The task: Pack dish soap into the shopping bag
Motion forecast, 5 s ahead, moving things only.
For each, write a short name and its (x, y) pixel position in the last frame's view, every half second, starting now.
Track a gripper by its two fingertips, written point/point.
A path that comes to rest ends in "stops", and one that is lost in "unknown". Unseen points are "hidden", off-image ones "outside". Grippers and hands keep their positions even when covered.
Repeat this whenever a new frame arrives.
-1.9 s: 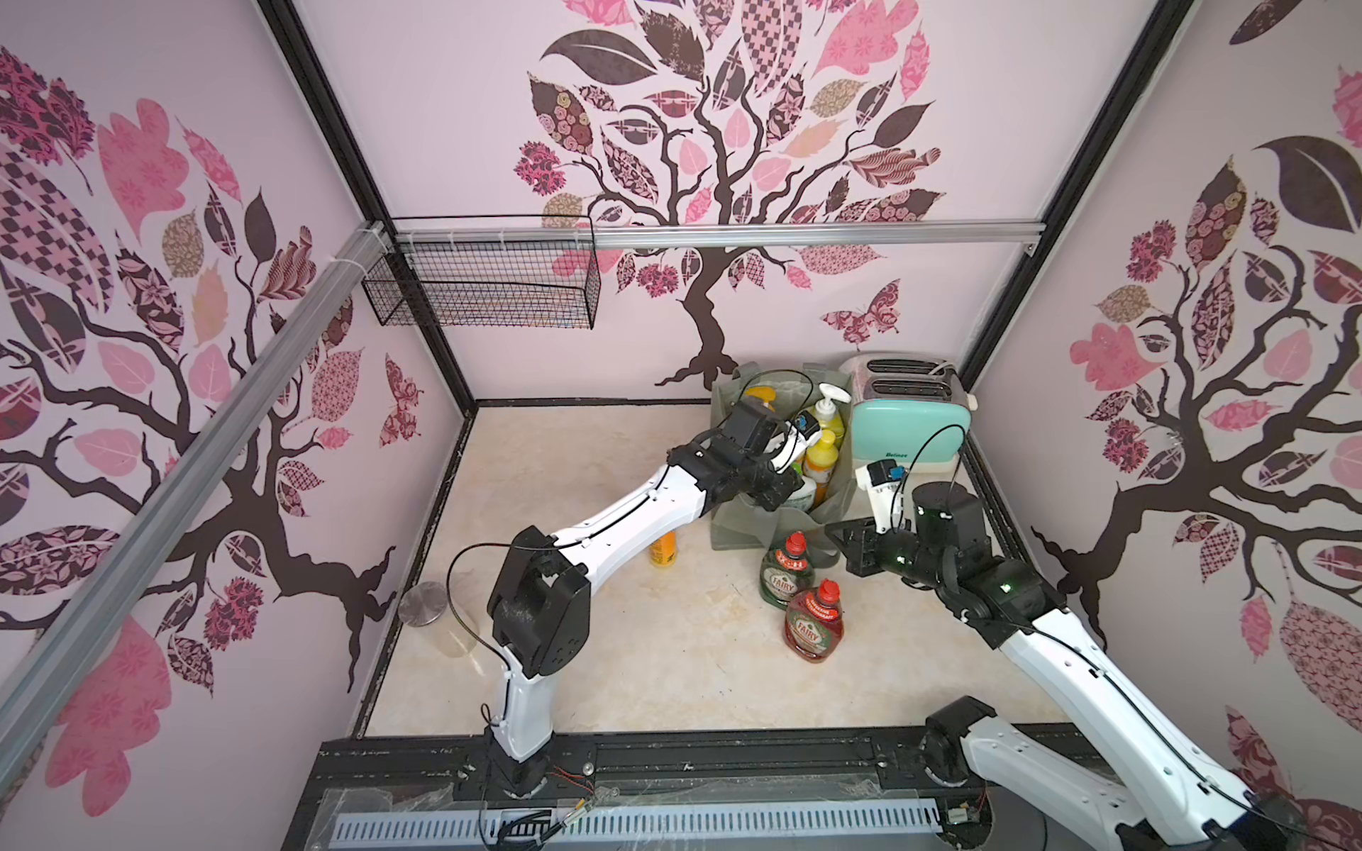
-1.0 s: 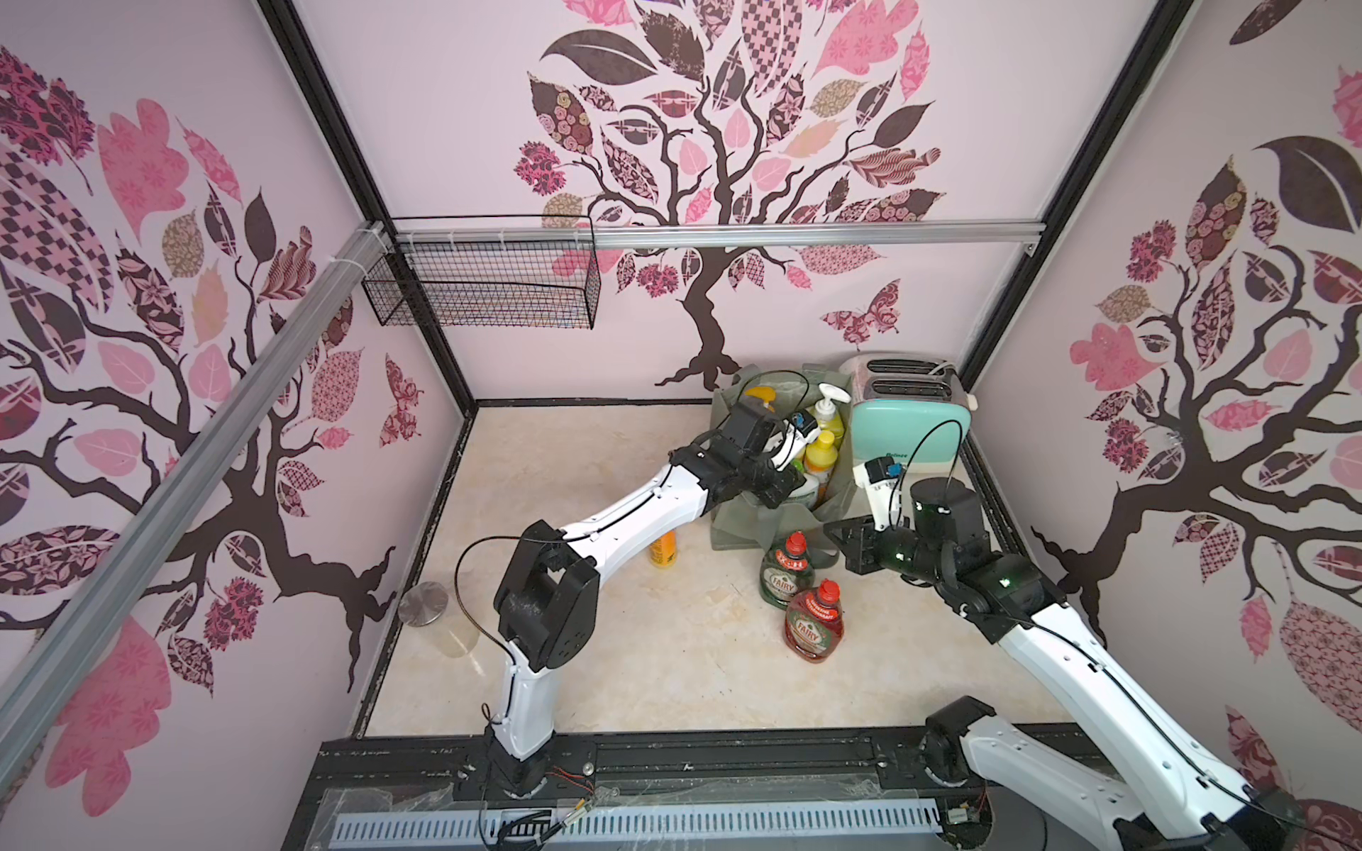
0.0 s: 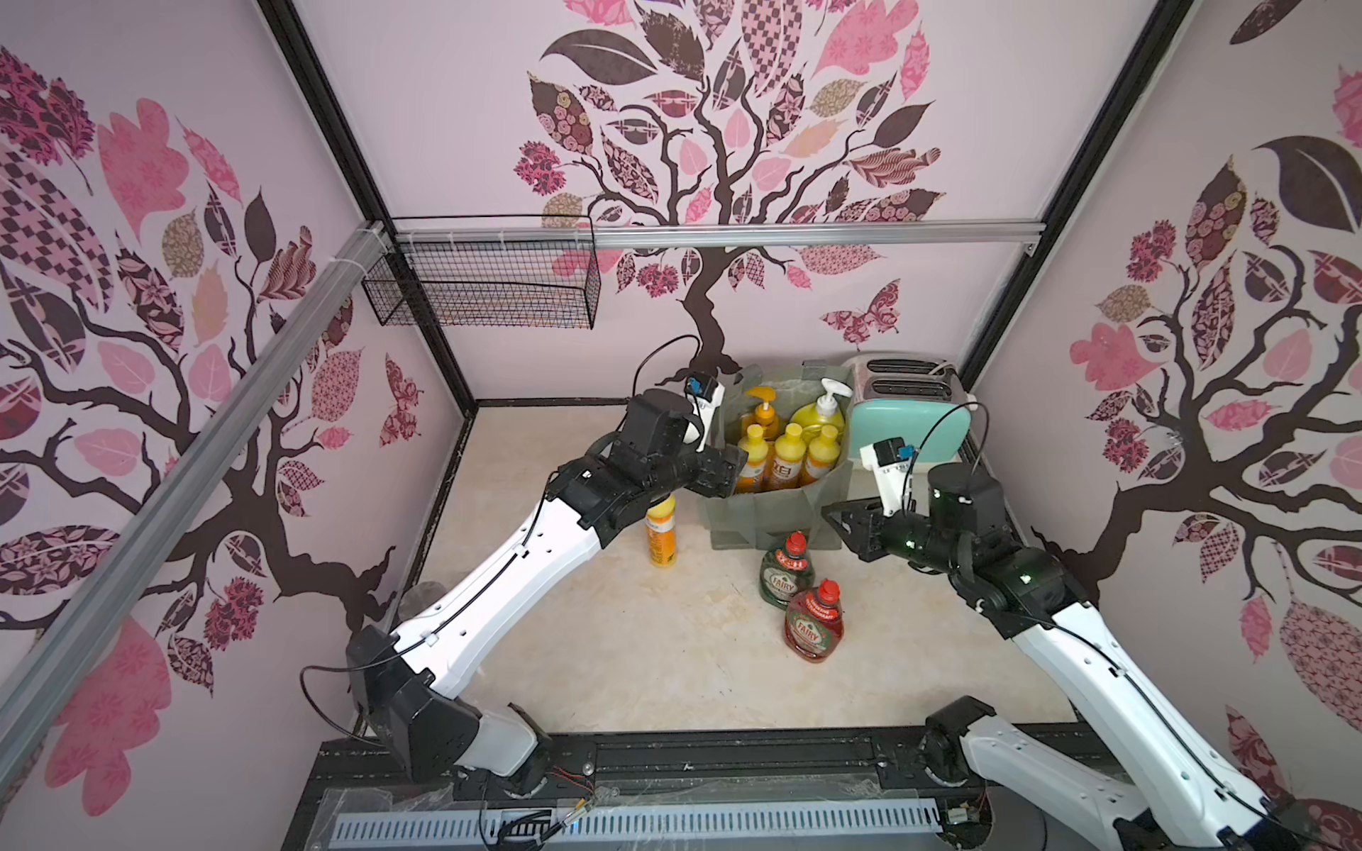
robot's left gripper: (702, 440)/(747, 457) (689, 477)/(739, 485) (705, 509)/(740, 514) (724, 520)/(729, 521) (726, 519)/(729, 520) (725, 523)/(727, 523) (694, 480)/(736, 484) (680, 466)/(727, 463) (695, 495)/(734, 489) (696, 527)/(733, 518) (707, 540)/(746, 529)
robot's right gripper: (819, 509)/(829, 505) (775, 450)/(792, 442) (772, 510)/(791, 499) (766, 516)/(785, 504) (749, 503)/(770, 490) (739, 506)/(768, 487) (758, 442)/(800, 418) (749, 459)/(782, 448) (748, 470)/(773, 464) (764, 522)/(786, 514) (754, 534)/(778, 526)

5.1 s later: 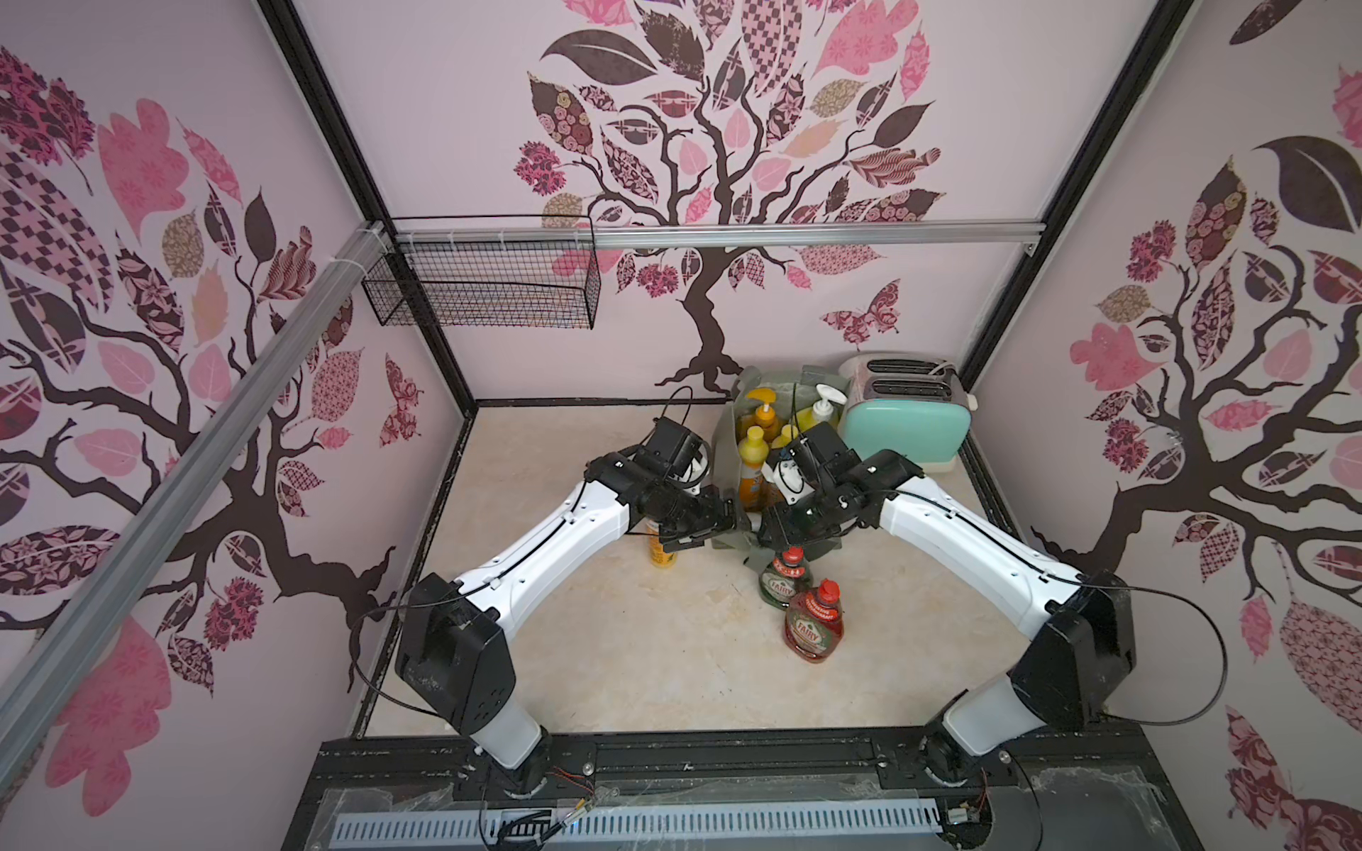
white dish soap bottle with green cap: hidden (751, 528) (756, 523) (764, 521) (768, 520) (769, 517) (770, 513) (773, 498) (779, 485) (785, 465) (786, 441)
robot's left gripper: (704, 541)/(749, 527) (720, 532)/(729, 529) (724, 531)/(726, 530) (735, 517)/(736, 516) (740, 514)/(742, 513) (741, 514)/(742, 514) (744, 517)/(745, 516) (737, 521)/(738, 520) (732, 506)/(734, 506) (706, 447)/(751, 439) (704, 435)/(752, 429)
robot's right gripper: (753, 537)/(777, 529) (743, 534)/(767, 527) (733, 497)/(756, 498) (741, 526)/(771, 537) (740, 508)/(773, 529) (740, 510)/(760, 526) (753, 512)/(756, 515) (764, 478)/(768, 483) (775, 461)/(778, 466) (781, 442)/(783, 448) (789, 411)/(790, 418)

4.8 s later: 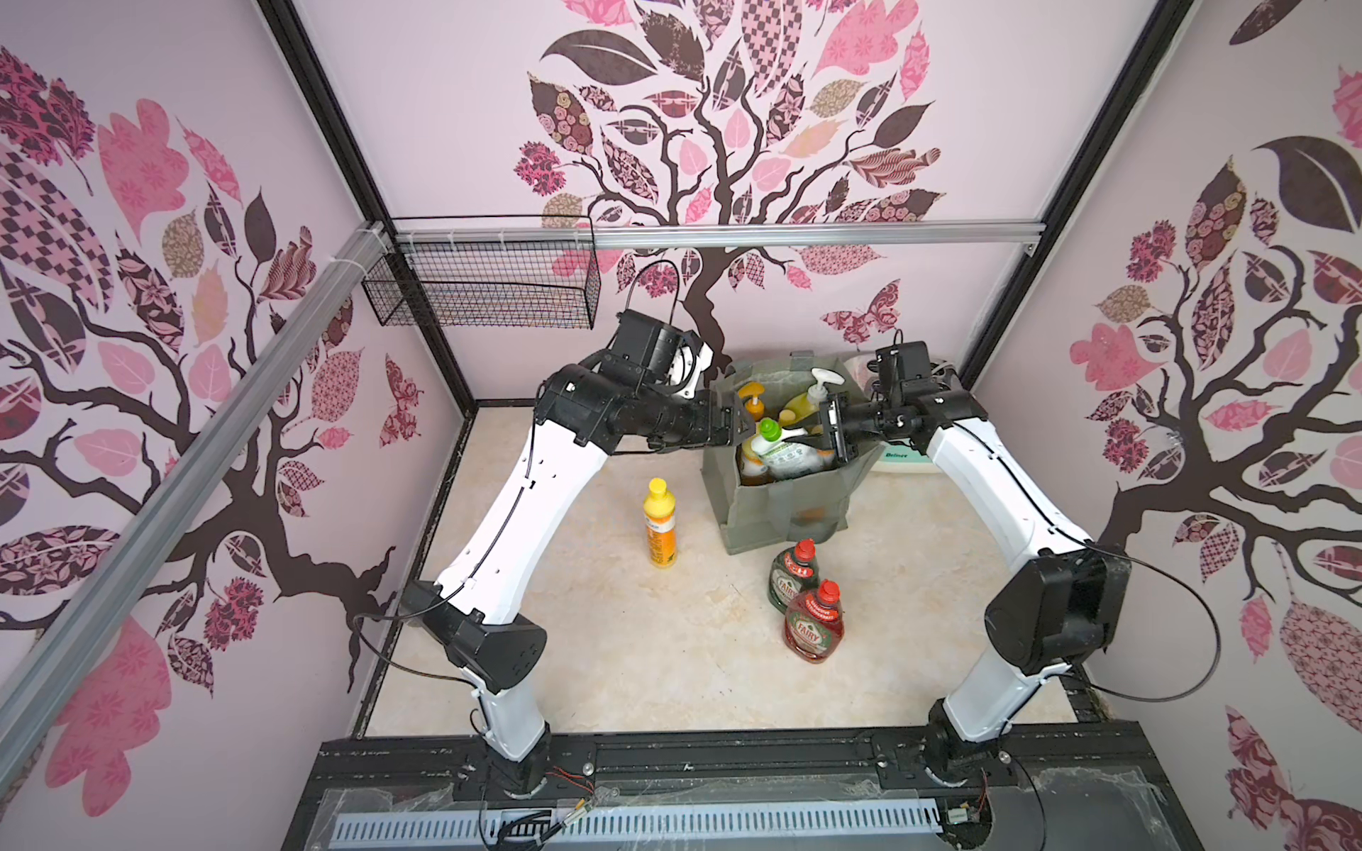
white dish soap bottle with green cap: (785, 455) (787, 419) (783, 377) (734, 383) (719, 500) (685, 588) (681, 613) (679, 622) (677, 628) hidden hidden
robot's left gripper: (703, 434)/(751, 428) (713, 429)/(761, 423) (701, 418)/(744, 407) (671, 403)/(719, 398) (586, 424)/(627, 406) (593, 453)/(633, 433) (591, 478)/(630, 459) (608, 549)/(649, 537) (634, 577)/(673, 572) (646, 598)/(692, 622) (672, 597)/(711, 622)
robot's right gripper: (784, 425)/(785, 431) (795, 399)/(795, 407) (803, 366)/(802, 374) (753, 378)/(753, 387) (735, 491)/(736, 499) (700, 577)/(702, 585) (695, 596)/(698, 603) (689, 606)/(692, 612) (689, 609)/(692, 615) (687, 598)/(690, 604) (684, 595)/(686, 601)

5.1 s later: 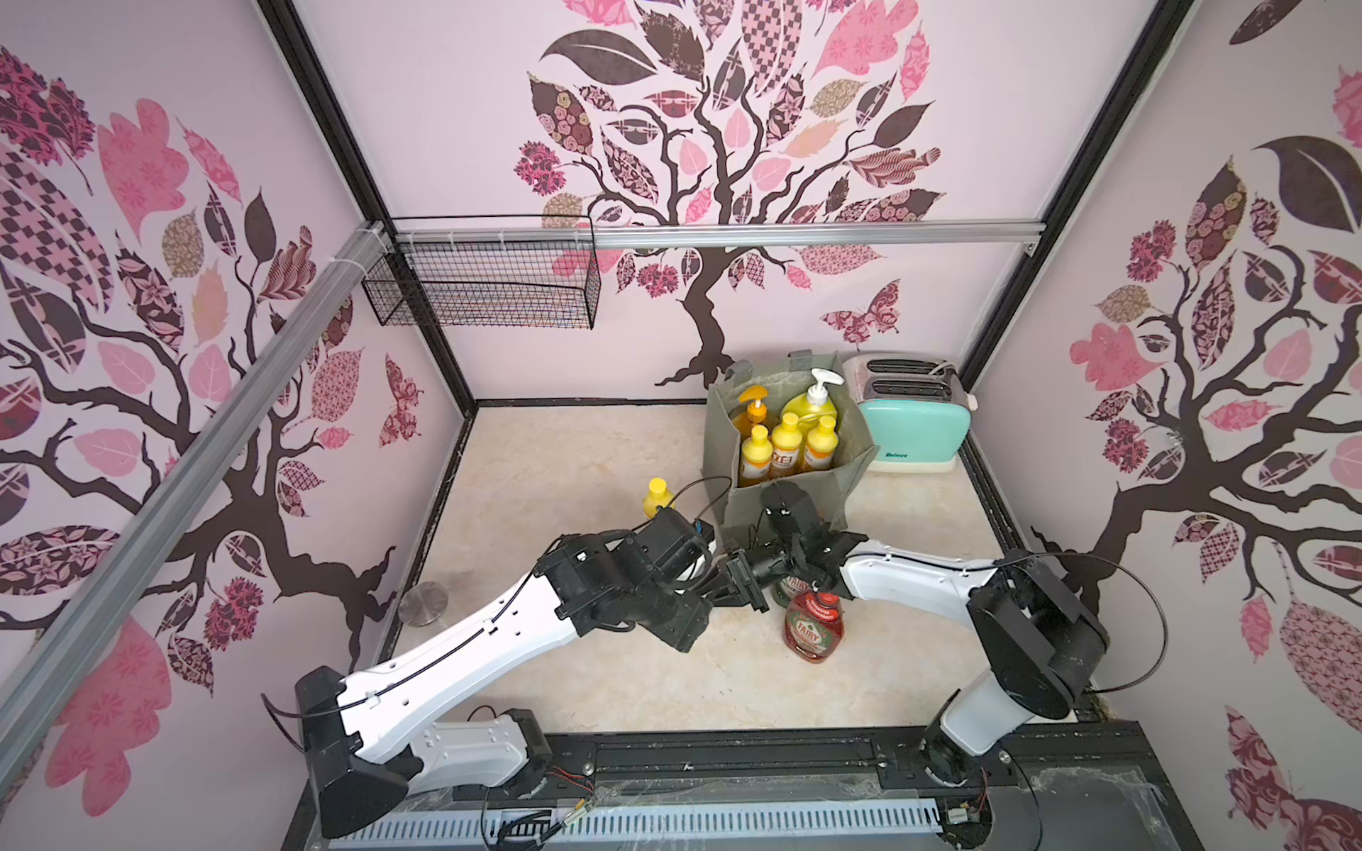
white dish soap bottle with green cap: hidden hidden hidden (681, 608) (690, 590) (689, 562) (689, 534) (709, 494) (748, 463) (781, 441) (790, 451)
robot's left gripper: (669, 603)/(705, 627) (665, 604)/(687, 621) (668, 603)/(684, 615) (660, 592)/(676, 604) (672, 569)/(689, 582) (664, 536)/(682, 550) (643, 522)/(661, 536) (692, 419)/(713, 429) (734, 396)/(752, 403) (757, 406)/(773, 415) (779, 439)/(793, 450)
robot's right gripper: (684, 595)/(686, 601) (683, 593)/(686, 599) (682, 588)/(688, 602) (683, 553)/(702, 595) (701, 489)/(713, 532) (738, 433)/(738, 465) (774, 404)/(792, 398) (840, 399)/(874, 404) (876, 412)/(901, 426) (868, 416)/(892, 426) (859, 447)/(879, 461)

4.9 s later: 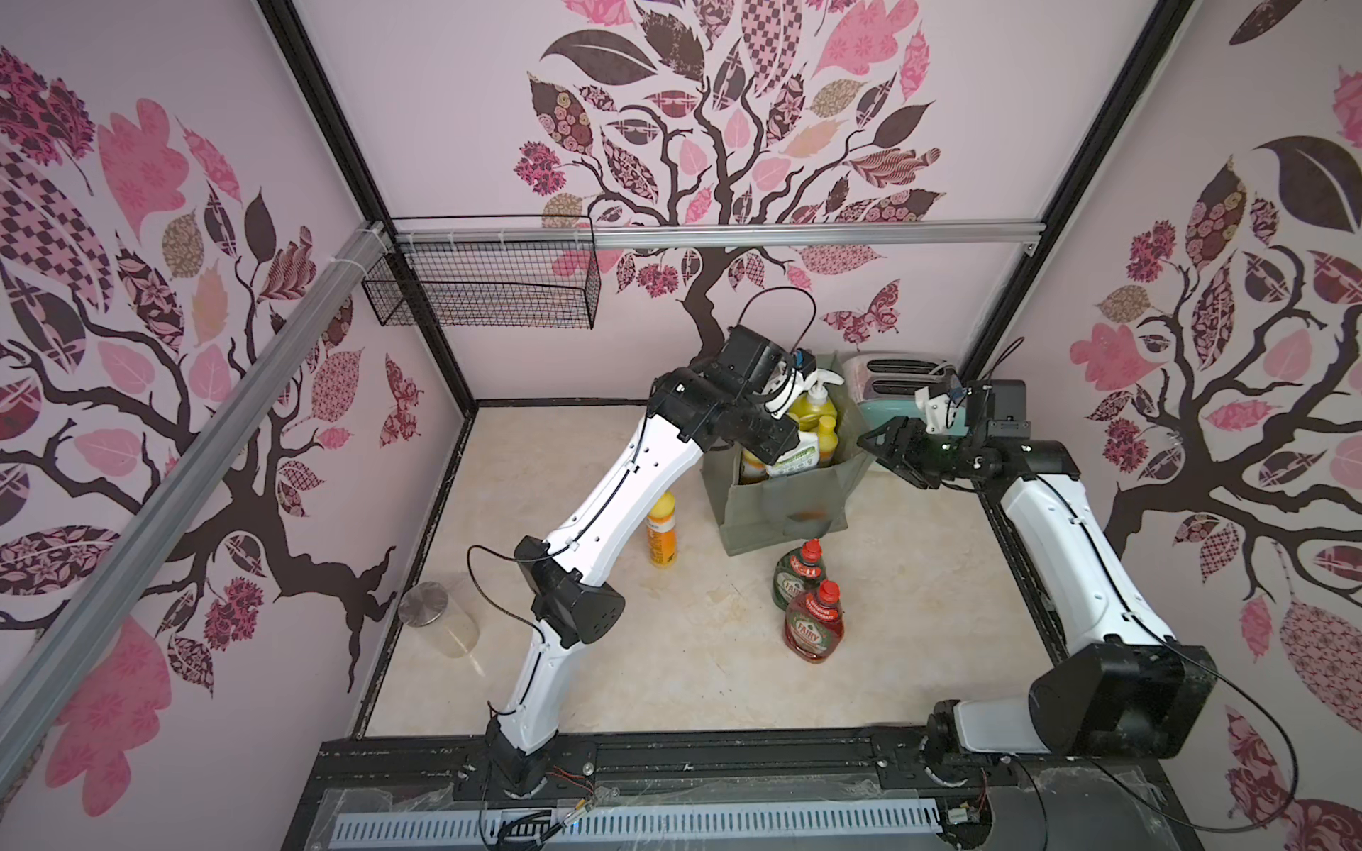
white dish soap bottle with green cap: (790, 451) hidden hidden hidden (783, 483) (785, 478) (785, 477) (785, 477) (785, 477) hidden hidden
robot's left gripper: (778, 428)/(792, 438) (777, 454)/(790, 465) (781, 467)/(793, 479) (780, 467)/(794, 481) (781, 451)/(808, 476) (757, 387)/(796, 416) (684, 410)/(726, 416) (710, 418)/(747, 410) (721, 448)/(736, 445) (716, 441)/(717, 441) (708, 429)/(709, 428)
robot's right gripper: (859, 438)/(880, 451) (857, 463)/(876, 479) (854, 475)/(872, 492) (850, 477)/(869, 496) (849, 479)/(869, 498) (851, 477)/(870, 496) (871, 413)/(899, 426) (868, 390)/(901, 397) (842, 402)/(874, 403) (858, 422)/(864, 423) (861, 441)/(862, 442)

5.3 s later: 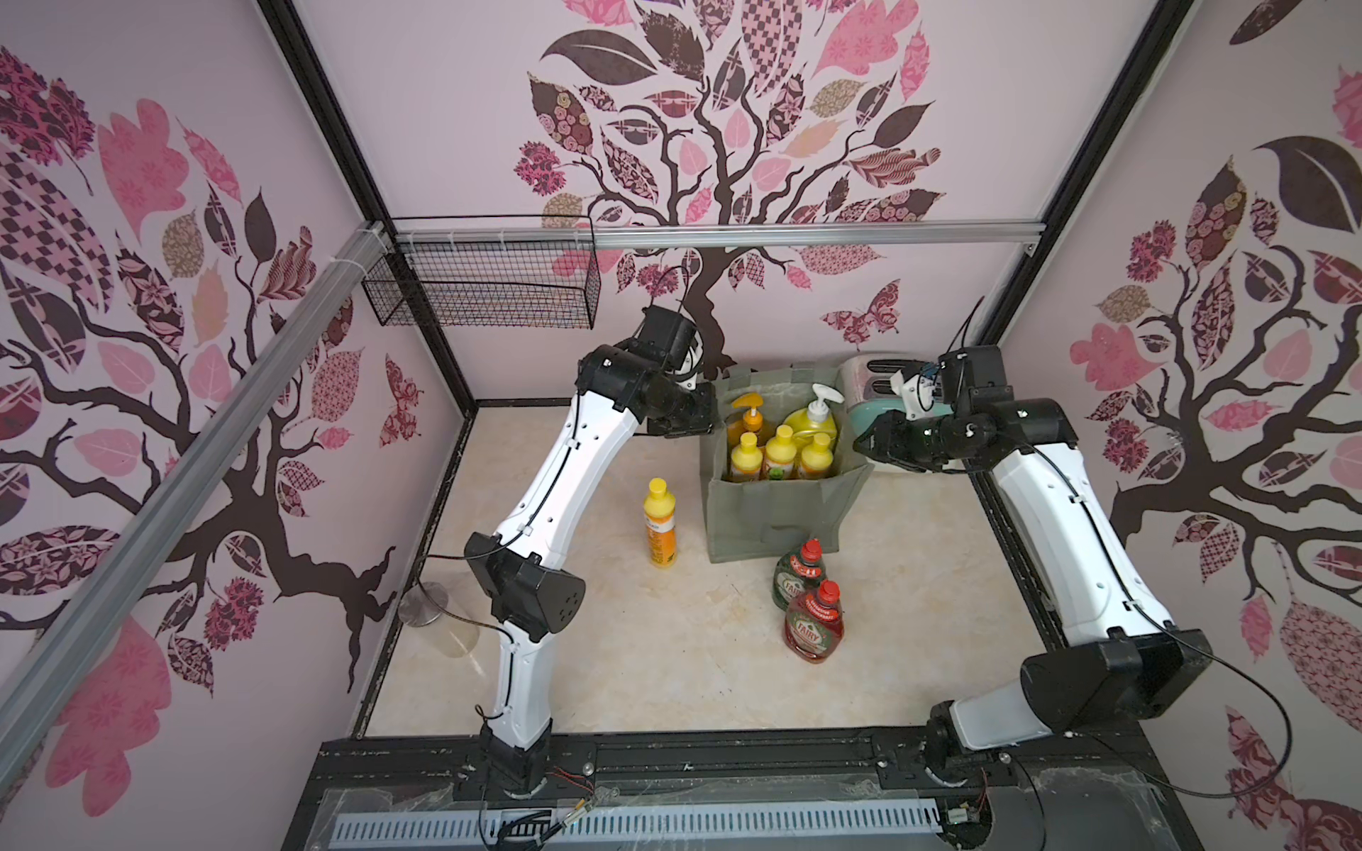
robot's left gripper: (698, 424)/(717, 421) (622, 419)/(657, 416) (592, 494)/(637, 493) (580, 550)/(620, 550) (600, 566)/(637, 568) (666, 565)/(707, 586) (592, 504)/(650, 507) (557, 566)/(605, 558) (572, 573)/(617, 566) (577, 572)/(620, 566) (605, 567)/(642, 575)
robot's right gripper: (852, 442)/(870, 445) (859, 428)/(880, 430) (877, 434)/(897, 433) (873, 514)/(887, 506) (855, 567)/(873, 563) (827, 542)/(849, 535) (795, 518)/(819, 505) (669, 553)/(697, 524) (623, 519)/(666, 487) (629, 512)/(669, 486) (704, 507)/(744, 475)

